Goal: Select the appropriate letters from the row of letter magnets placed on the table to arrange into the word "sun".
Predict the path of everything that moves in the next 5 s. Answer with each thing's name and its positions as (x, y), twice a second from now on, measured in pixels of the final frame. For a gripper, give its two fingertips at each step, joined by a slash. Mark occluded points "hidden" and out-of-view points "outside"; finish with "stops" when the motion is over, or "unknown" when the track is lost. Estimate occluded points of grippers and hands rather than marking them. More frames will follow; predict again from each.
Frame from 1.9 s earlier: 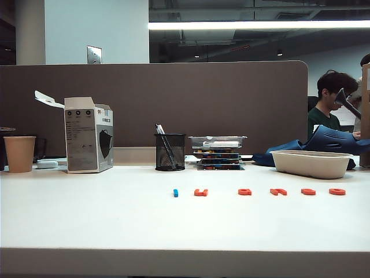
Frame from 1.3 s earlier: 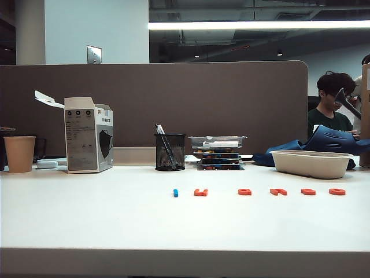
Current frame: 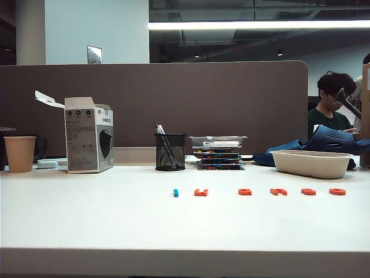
robot's right gripper: outside outside outside outside outside outside outside (354, 21)/(356, 22) (299, 140)/(327, 139) (295, 185)/(322, 184) (295, 191)/(323, 190)

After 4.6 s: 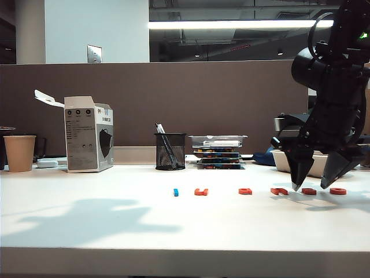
red letter s magnet: (308, 192) (308, 192) (308, 192) (303, 187) (299, 184) (299, 184) (298, 183) (298, 183) (299, 183) (299, 183) (296, 183)
robot's right gripper: (295, 188)/(323, 186) (296, 193)/(323, 191) (302, 195)/(317, 194) (305, 195)/(314, 194) (300, 184)/(311, 183) (270, 108)/(287, 108) (273, 173)/(297, 173) (275, 180)/(300, 179) (275, 171)/(300, 171) (291, 171)/(317, 171) (286, 178)/(312, 179)

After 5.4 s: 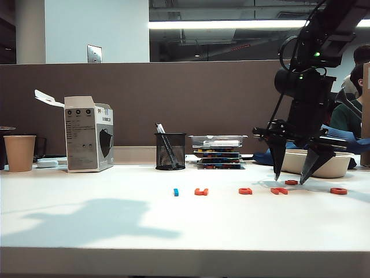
red letter s magnet: (291, 182) (291, 182) (289, 183) (287, 183) (286, 183) (285, 183) (286, 177) (289, 156) (287, 151) (244, 151) (207, 171)
robot's right gripper: (277, 179)/(301, 182) (272, 177)/(295, 181) (278, 181)/(294, 183) (279, 184)/(295, 185) (277, 185)/(290, 185) (278, 185)/(289, 185) (281, 183)/(292, 183) (282, 156)/(293, 157) (283, 150)/(294, 150) (242, 149)/(250, 151) (201, 170)/(208, 171)

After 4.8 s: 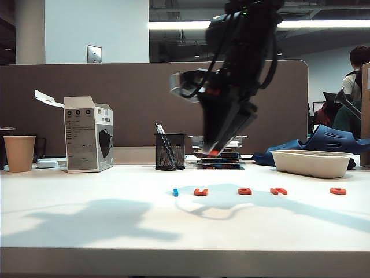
red letter s magnet: (212, 153) (200, 199) (199, 200) (198, 203) (197, 208) stops
robot's right gripper: (208, 150)/(215, 152) (196, 200)/(203, 199) (194, 199)/(201, 199) (190, 196)/(195, 195) (189, 205)/(198, 202) (190, 201)/(200, 198) (185, 156)/(198, 154) (237, 161)/(261, 156) (194, 170)/(221, 170) (184, 191)/(211, 192) (186, 192)/(206, 192)

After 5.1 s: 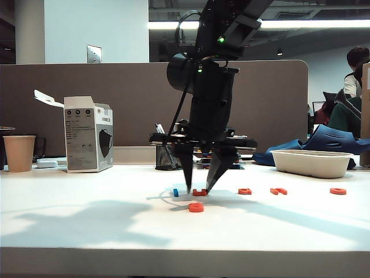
red letter u magnet: (199, 192) (197, 193) (195, 193) (198, 192) (209, 183) (219, 160) (245, 195) (250, 207) stops
robot's right gripper: (187, 192)/(205, 192) (186, 193)/(202, 193) (187, 195)/(199, 196) (187, 195)/(199, 195) (197, 178)/(209, 178) (212, 155)/(224, 155) (239, 201)/(254, 201) (239, 205)/(256, 205) (233, 201)/(264, 201) (239, 163)/(271, 161) (261, 171)/(291, 169)

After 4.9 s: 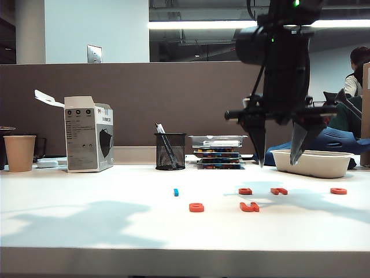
red letter n magnet: (279, 192) (279, 192) (278, 192) (273, 192) (277, 192) (279, 167) (304, 164) (309, 190) (311, 209) stops
robot's right gripper: (261, 164)/(291, 163) (259, 184)/(288, 184) (258, 191)/(285, 191) (265, 191)/(279, 191) (270, 190)/(282, 190) (272, 170)/(284, 170) (292, 155)/(306, 156) (298, 192)/(313, 194) (303, 205)/(318, 207) (292, 202)/(322, 207) (292, 117)/(294, 117)

